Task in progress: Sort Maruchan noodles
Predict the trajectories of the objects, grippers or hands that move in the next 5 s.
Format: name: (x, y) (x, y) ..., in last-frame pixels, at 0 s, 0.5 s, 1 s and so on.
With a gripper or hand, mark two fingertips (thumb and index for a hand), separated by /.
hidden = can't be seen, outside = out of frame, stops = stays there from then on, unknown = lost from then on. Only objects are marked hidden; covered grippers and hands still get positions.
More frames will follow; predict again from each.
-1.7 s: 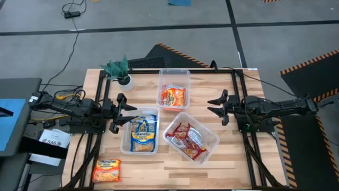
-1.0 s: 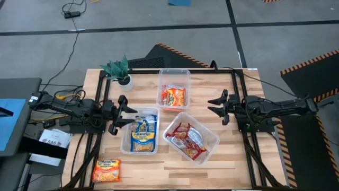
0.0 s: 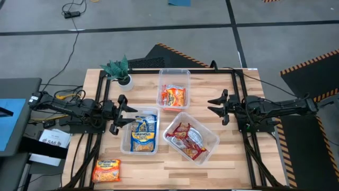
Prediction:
robot's left gripper: (137, 111)/(135, 119) (137, 112)/(135, 120) (140, 115)/(138, 123) (139, 114)/(138, 122) (138, 113)/(137, 121) (140, 110)/(140, 118) (141, 118)/(139, 125) (120, 130)/(120, 135) (108, 156)/(110, 162) (108, 161)/(109, 168) (111, 162)/(111, 168)

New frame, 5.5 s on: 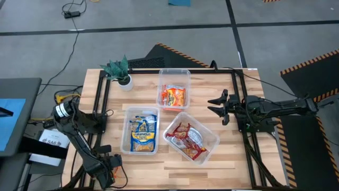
orange Maruchan ramen packet: (107, 171) (109, 173) (131, 150) (150, 127) (168, 103) (175, 95) (174, 96) stops
robot's left gripper: (110, 162)/(110, 162) (110, 169)/(110, 169) (126, 147)/(126, 147) (147, 110)/(147, 110) (173, 91)/(173, 91) (178, 86)/(178, 87) (177, 82)/(178, 85) (166, 84)/(166, 89) (142, 96)/(142, 96) (141, 103)/(141, 103) (137, 104)/(137, 104)

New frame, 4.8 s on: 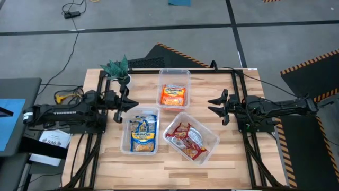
robot's left gripper: (138, 103)/(138, 103) (136, 108)/(136, 108) (136, 114)/(136, 114) (128, 114)/(128, 114) (128, 119)/(128, 119) (131, 123)/(131, 123) (132, 120)/(132, 120) stops
robot's right gripper: (208, 107)/(208, 101) (208, 107)/(208, 102) (208, 107)/(208, 102) (208, 107)/(208, 102) (208, 107)/(208, 102) (208, 107)/(208, 102) (208, 107)/(208, 102) (208, 107)/(208, 102) (212, 105)/(211, 99) (219, 110)/(218, 104) (217, 110)/(217, 108)

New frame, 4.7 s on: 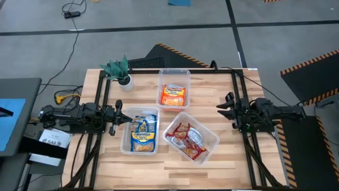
robot's right gripper: (218, 111)/(217, 106) (217, 110)/(217, 109) (213, 106)/(213, 106) (212, 108)/(212, 107) stops

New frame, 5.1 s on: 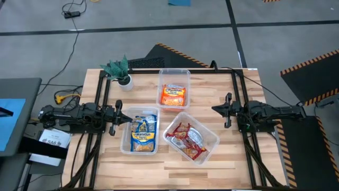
human hand: outside outside outside outside outside (11, 1)/(8, 3) (73, 5)/(69, 8) (109, 6)/(106, 8) (174, 5)/(170, 7) outside (281, 7)/(276, 10)

